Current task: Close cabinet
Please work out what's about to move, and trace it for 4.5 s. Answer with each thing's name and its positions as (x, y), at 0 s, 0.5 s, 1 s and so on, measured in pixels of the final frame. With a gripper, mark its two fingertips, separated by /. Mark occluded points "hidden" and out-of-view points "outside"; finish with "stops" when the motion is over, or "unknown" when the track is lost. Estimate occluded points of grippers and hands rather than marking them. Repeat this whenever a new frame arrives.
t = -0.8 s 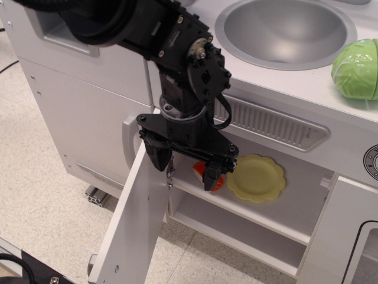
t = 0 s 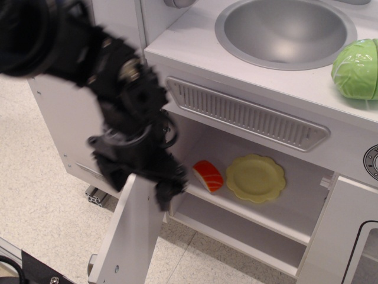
white cabinet door: (133, 227) (159, 224) (184, 220) (205, 217) (208, 216) (210, 214) (215, 212) (229, 196) (236, 183) (238, 179)
black robot gripper: (119, 191)/(164, 210) (148, 203)/(196, 218) (177, 215)/(228, 227) (196, 225)/(248, 235) (169, 230)/(219, 243) (143, 234)/(190, 251) (157, 232)/(202, 245) (193, 230)/(238, 237) (216, 226)/(259, 229) (215, 227)/(259, 230)

